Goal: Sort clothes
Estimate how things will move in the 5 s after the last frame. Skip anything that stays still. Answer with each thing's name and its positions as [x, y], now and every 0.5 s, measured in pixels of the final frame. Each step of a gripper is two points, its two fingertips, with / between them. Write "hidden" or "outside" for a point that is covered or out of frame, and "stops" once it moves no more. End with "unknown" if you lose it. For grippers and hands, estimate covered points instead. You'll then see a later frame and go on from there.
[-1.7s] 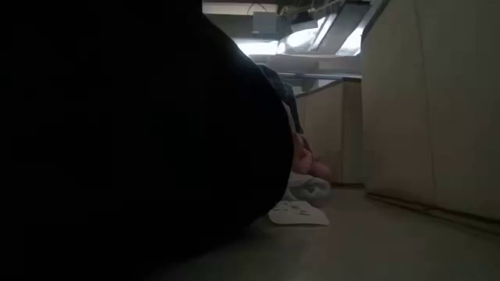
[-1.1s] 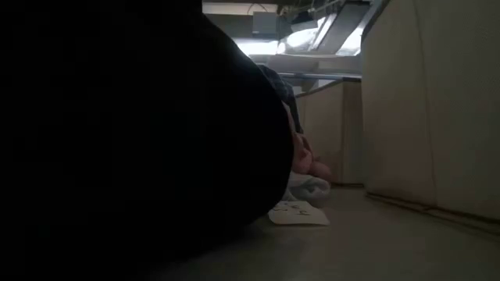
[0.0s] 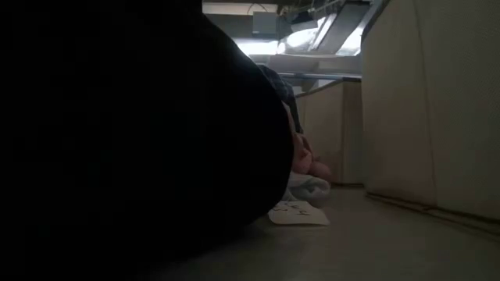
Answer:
black robot gripper: outside outside outside outside outside outside [261, 23]/[267, 25] [220, 48]/[230, 50] [238, 81]/[255, 84] [243, 114]/[254, 116] [246, 130]/[251, 131]

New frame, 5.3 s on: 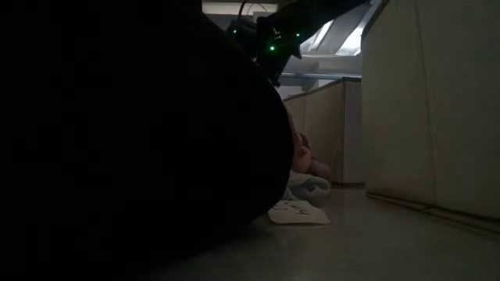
dark blue plaid garment: hidden [250, 87] [272, 72] [300, 52] [316, 46] [344, 61] [347, 89] hidden hidden hidden hidden
black robot gripper: [245, 133]/[248, 133] [243, 82]/[246, 83] outside outside outside outside [342, 72]/[353, 74] [344, 75]/[352, 76] [301, 72]/[306, 72] [287, 95]/[294, 96] [293, 86]/[297, 87]

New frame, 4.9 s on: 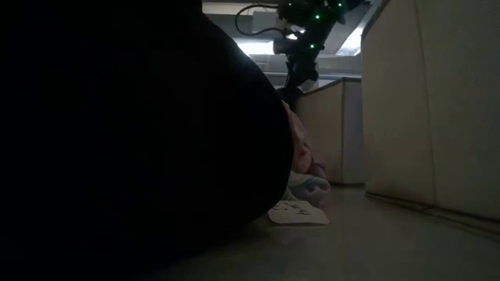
small navy garment: [285, 98] [298, 73] [339, 86] [339, 86] [339, 86] [339, 86] [345, 82] stops
beige fabric bin: [348, 133] [348, 133] [348, 133] [348, 133] [348, 133] [348, 133] [338, 132] stops
black robot gripper: [287, 97]/[291, 98] [313, 45]/[317, 46] [352, 72]/[359, 74] [361, 78]/[367, 79] [370, 83]/[375, 84] [378, 89]/[383, 89] [373, 76]/[378, 76] [349, 40]/[355, 41] [264, 35]/[270, 36] [220, 47]/[229, 49] [208, 88]/[222, 92]

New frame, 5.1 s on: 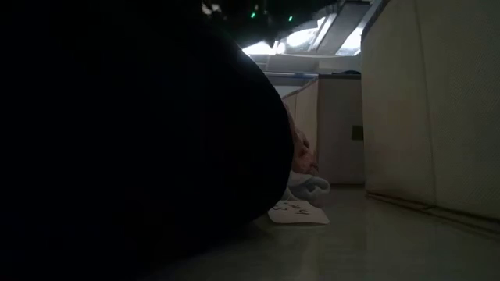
black garment: hidden hidden hidden hidden [254, 59] [296, 49] [346, 46] [370, 37] [340, 53] [339, 69] [338, 88]
black robot gripper: [207, 98]/[222, 101] [215, 131]/[225, 134] [225, 115]/[232, 117] [236, 66]/[242, 68] [246, 18]/[251, 19] outside outside outside [315, 22]/[320, 22] [334, 49]/[338, 50] [338, 95]/[342, 96]

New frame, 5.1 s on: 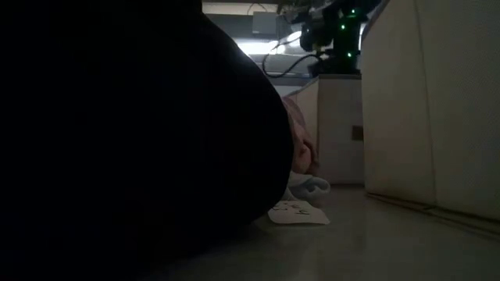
pink garment: [290, 140] [290, 140] [290, 140] [290, 140] [290, 142] [291, 147] [290, 146] [284, 137] [274, 109] [285, 62] [322, 42]
black robot gripper: [337, 105]/[342, 105] [335, 110]/[344, 111] [306, 85]/[315, 86] [266, 65]/[273, 65] [250, 109]/[263, 111] [250, 140]/[260, 142] [251, 139]/[257, 141] [253, 116]/[257, 117] [255, 60]/[259, 62] outside outside

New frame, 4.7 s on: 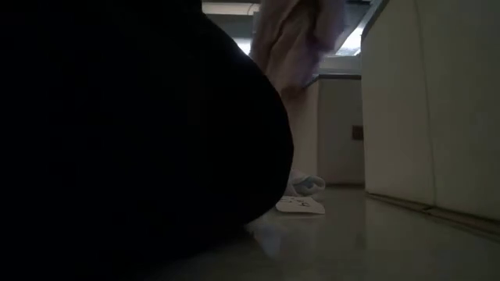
pink garment: [295, 41] [340, 43] [341, 55] [335, 77] hidden hidden hidden hidden hidden hidden hidden
black robot gripper: outside outside [361, 14]/[366, 16] [353, 47]/[363, 49] [358, 73]/[368, 76] [366, 97]/[375, 98] [375, 120]/[381, 120] [367, 101]/[373, 103] [338, 70]/[344, 70] [352, 125]/[358, 126] [316, 76]/[322, 77]

